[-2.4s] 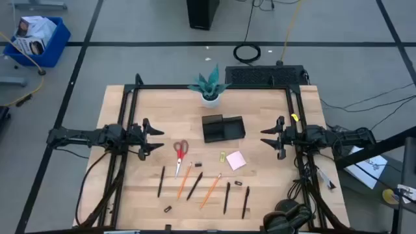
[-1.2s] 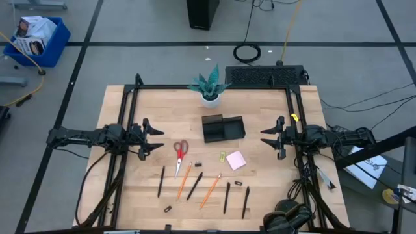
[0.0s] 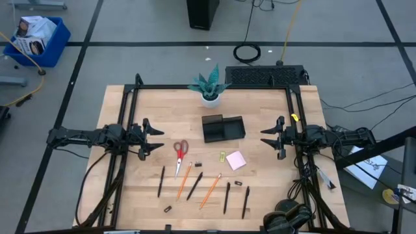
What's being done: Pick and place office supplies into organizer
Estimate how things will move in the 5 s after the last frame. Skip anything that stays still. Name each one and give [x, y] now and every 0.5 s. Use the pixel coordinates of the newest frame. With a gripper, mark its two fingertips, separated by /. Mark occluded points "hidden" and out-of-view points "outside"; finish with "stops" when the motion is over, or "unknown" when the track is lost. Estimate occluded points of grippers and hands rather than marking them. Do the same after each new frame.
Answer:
black pencil sharpener: [238, 183] [238, 183] [238, 183] [238, 183] [238, 183] [238, 183] [238, 183] [238, 183] [238, 183] [236, 180] [228, 168]
robot's left gripper: [165, 134]/[164, 144] [165, 134]/[164, 144] [165, 132]/[165, 143] [165, 131]/[164, 141] [164, 130]/[163, 139] [162, 125]/[162, 135] stops
robot's right gripper: [261, 139]/[261, 133] [265, 134]/[265, 128] [261, 146]/[259, 141] [256, 164]/[254, 157] [240, 180]/[240, 172] [236, 185]/[235, 177] [238, 187]/[238, 179] [238, 187]/[237, 180] [238, 184]/[238, 180] [236, 180]/[236, 179] [228, 169]/[228, 168]

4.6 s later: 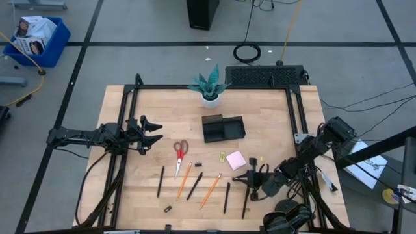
black pencil sharpener: [236, 179] [226, 165] [220, 150] [217, 138] [218, 133] [218, 132] [215, 135] stops
robot's right gripper: [235, 179]/[235, 178] [226, 164]/[226, 164] [220, 148]/[220, 148] [217, 136]/[217, 136] [218, 132]/[218, 132] [217, 131]/[217, 131] [214, 134]/[216, 131] [209, 154]/[210, 148] [202, 164]/[202, 158] [196, 165]/[196, 159] [196, 163]/[196, 157]

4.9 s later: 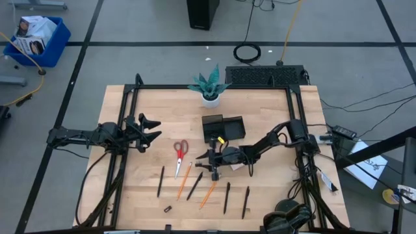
black pencil sharpener: [198, 164] [198, 164] [198, 162] [198, 160] [200, 146] [210, 136] stops
robot's right gripper: [196, 164]/[196, 158] [197, 163]/[197, 158] [197, 160]/[197, 160] [197, 159]/[196, 158] [199, 145]/[199, 145] [208, 133]/[208, 133] [211, 130]/[211, 130] [208, 133]/[210, 130] [201, 147]/[202, 142] [199, 165]/[198, 159] [204, 168]/[203, 162]

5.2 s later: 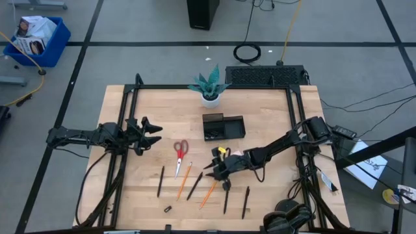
robot's right gripper: [205, 174]/[204, 168] [207, 164]/[207, 158] [215, 164]/[215, 159] [231, 171]/[231, 164] [246, 168]/[245, 162] [247, 167]/[245, 161] [244, 167]/[242, 161] [243, 164]/[242, 161] [238, 163]/[238, 163] [237, 162]/[237, 162] [236, 160]/[236, 160]

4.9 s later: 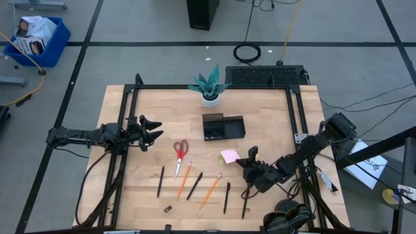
pink sticky note pad: [231, 156] [232, 147] [233, 138] [234, 129] stops
robot's right gripper: [236, 160]/[236, 160] [238, 154]/[238, 154] [238, 139]/[238, 139] [238, 133]/[238, 133] [238, 130]/[238, 130] [236, 133]/[237, 129] [230, 141]/[231, 137] [224, 148]/[225, 143] [224, 159]/[224, 154] [243, 194]/[240, 190] [251, 191]/[248, 187]

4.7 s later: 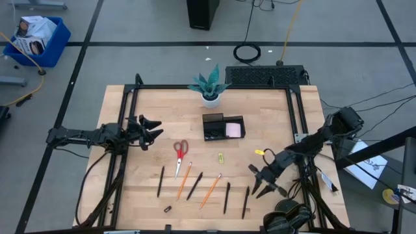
robot's right gripper: [255, 197]/[251, 194] [252, 192]/[250, 189] [251, 190]/[249, 187] [251, 191]/[248, 187] [256, 199]/[253, 196] [255, 196]/[248, 191] [251, 196]/[243, 191] [249, 196]/[241, 191] [247, 196]/[240, 191] [248, 195]/[241, 191] [246, 194]/[244, 193]

